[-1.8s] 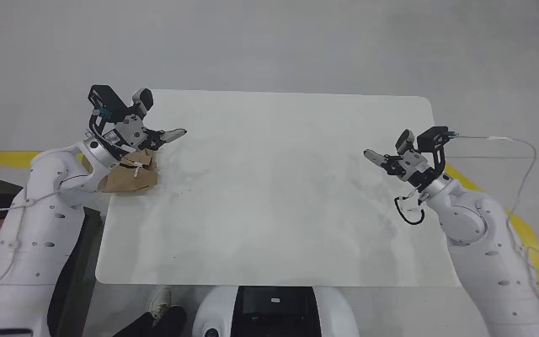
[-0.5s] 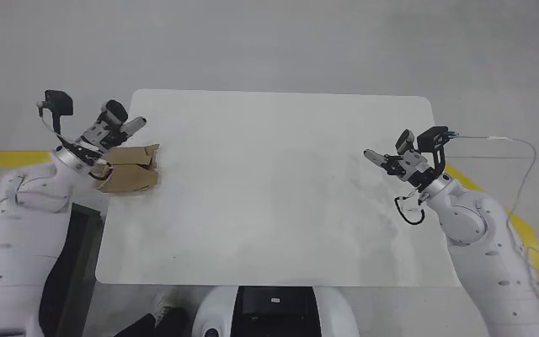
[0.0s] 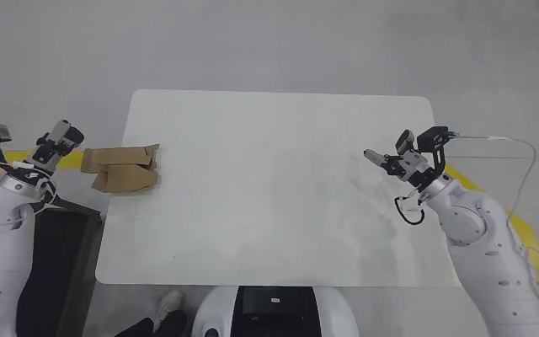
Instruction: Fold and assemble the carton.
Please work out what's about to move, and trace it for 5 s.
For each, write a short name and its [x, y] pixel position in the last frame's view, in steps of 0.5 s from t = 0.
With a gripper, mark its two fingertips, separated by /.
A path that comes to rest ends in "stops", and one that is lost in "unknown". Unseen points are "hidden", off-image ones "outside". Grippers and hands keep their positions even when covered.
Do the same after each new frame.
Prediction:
brown cardboard carton: [122, 168] [122, 168] [122, 168] [122, 168] [124, 163] [135, 141] [146, 118] [188, 133] [230, 148] [247, 154] [247, 154]
robot's left gripper: [75, 129]/[64, 122] [69, 135]/[56, 126] [57, 171]/[41, 148] [96, 184]/[82, 159] [101, 166]/[91, 153] [85, 132]/[85, 132] [117, 93]/[117, 93] [204, 106]/[204, 106] [237, 118]/[237, 118] stops

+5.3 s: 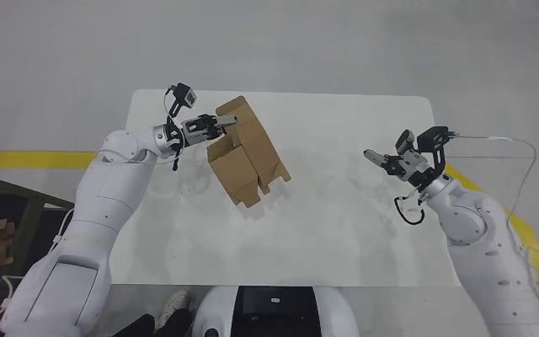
brown cardboard carton: [247, 154] [247, 165] [253, 178] [267, 193] [274, 199] [274, 196] [288, 177] [313, 147] [319, 140] [314, 143] [309, 146]
robot's left gripper: [237, 118]/[237, 118] [240, 122]/[240, 122] [251, 145]/[251, 145] [276, 160]/[276, 160] [287, 163]/[287, 163] [288, 161]/[288, 161] [264, 128]/[256, 110] [243, 121]/[230, 98] [245, 123]/[232, 100] [261, 143]/[251, 118] [275, 154]/[266, 130]
robot's right gripper: [364, 154]/[397, 134] [359, 160]/[387, 139] [329, 176]/[335, 161] [313, 185]/[311, 170] [306, 187]/[303, 176] [300, 184]/[300, 184] [306, 178]/[306, 178] [339, 141]/[339, 141] [346, 138]/[346, 138] [340, 144]/[340, 144] [337, 148]/[337, 148]

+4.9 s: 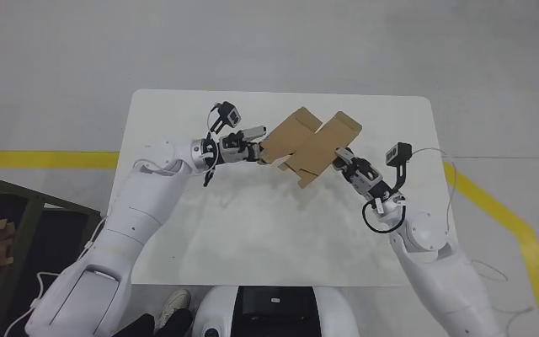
brown cardboard carton: [310, 146] [307, 149] [305, 147] [294, 147] [295, 171] [294, 184] [292, 193] [297, 202] stops
robot's left gripper: [273, 153]/[264, 128] [277, 157]/[270, 134] [279, 150]/[279, 149] [266, 149]/[266, 149] [265, 168]/[265, 168] [265, 179]/[265, 179] [265, 187]/[265, 187] [271, 195]/[271, 195] stops
robot's right gripper: [337, 148]/[336, 149] [333, 151]/[333, 151] [331, 152]/[331, 152] [352, 143]/[337, 164] [351, 166]/[334, 184] [355, 169]/[334, 183] [351, 176]/[332, 194] [346, 180]/[324, 199] [344, 186]/[322, 203] [330, 194]/[321, 202] [323, 202]/[321, 204]

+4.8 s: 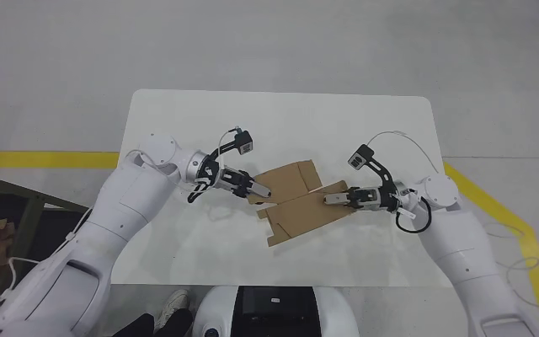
brown cardboard carton: [300, 202] [300, 201] [300, 196] [301, 190] [305, 185] [302, 186] [300, 187] [299, 187] [297, 186] [295, 188] [289, 197]
robot's left gripper: [271, 195]/[271, 195] [272, 195]/[272, 195] [263, 187]/[260, 172] [263, 184]/[254, 166] [263, 181]/[255, 161] [266, 176]/[261, 153] [268, 175]/[266, 156] [269, 178]/[271, 167] [271, 177]/[271, 177] [272, 177]/[272, 177] [274, 191]/[274, 190]
robot's right gripper: [325, 199]/[320, 204] [323, 202]/[322, 203] [324, 197]/[324, 197] [321, 195]/[321, 195] [324, 191]/[324, 191] [322, 192]/[322, 193] [321, 194]/[320, 194] [321, 194]/[321, 194] [322, 193]/[322, 193] [349, 174]/[346, 184] [347, 183]/[327, 189]

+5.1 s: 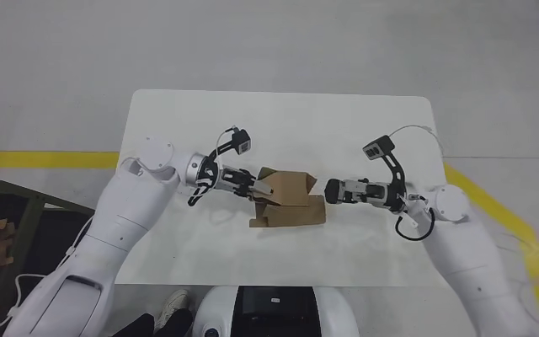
brown cardboard carton: [288, 199] [291, 203] [293, 203] [295, 204] [296, 204] [295, 204] [295, 202] [295, 204] [295, 206] [293, 210] [290, 216]
robot's left gripper: [274, 192]/[274, 192] [276, 197]/[276, 197] [278, 197]/[278, 197] [276, 196]/[276, 196] [274, 198]/[274, 198] [274, 197]/[275, 196] [273, 197]/[264, 178] [281, 201]/[278, 184] [284, 201]/[283, 185] [274, 183]/[263, 165] [265, 181]/[258, 162]
robot's right gripper: [346, 185]/[323, 190] [342, 188]/[312, 195] [338, 185]/[303, 198] [320, 187]/[296, 197] [300, 195]/[297, 196] [300, 194]/[300, 194] [298, 192]/[298, 193] [296, 195]/[296, 195] [294, 199]/[293, 199] [302, 191]/[302, 191] [296, 204]/[296, 204]

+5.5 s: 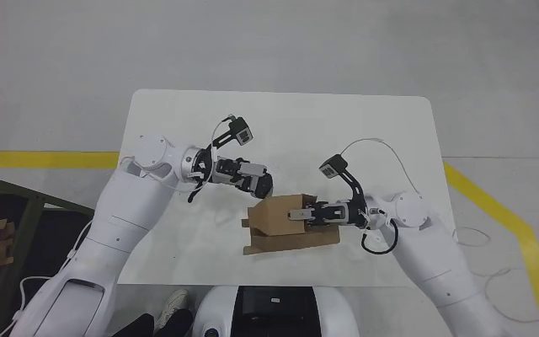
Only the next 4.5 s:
brown cardboard carton: [286, 223] [295, 201] [304, 181] [307, 171] [302, 167] [300, 165] [304, 171] [309, 177] [312, 181] [312, 181]
robot's left gripper: [272, 188]/[264, 170] [271, 185]/[263, 168] [276, 192]/[270, 177] [279, 197]/[275, 181] [281, 196]/[276, 178] [280, 195]/[274, 178] [276, 190]/[268, 172] [255, 171]/[238, 159] [253, 168]/[235, 158] [251, 149]/[244, 173]
robot's right gripper: [288, 215]/[288, 215] [297, 194]/[297, 194] [306, 173]/[306, 173] [311, 160]/[310, 160] [300, 166]/[300, 166] [295, 171]/[295, 171] [301, 166]/[301, 166] [314, 177]/[314, 177] stops

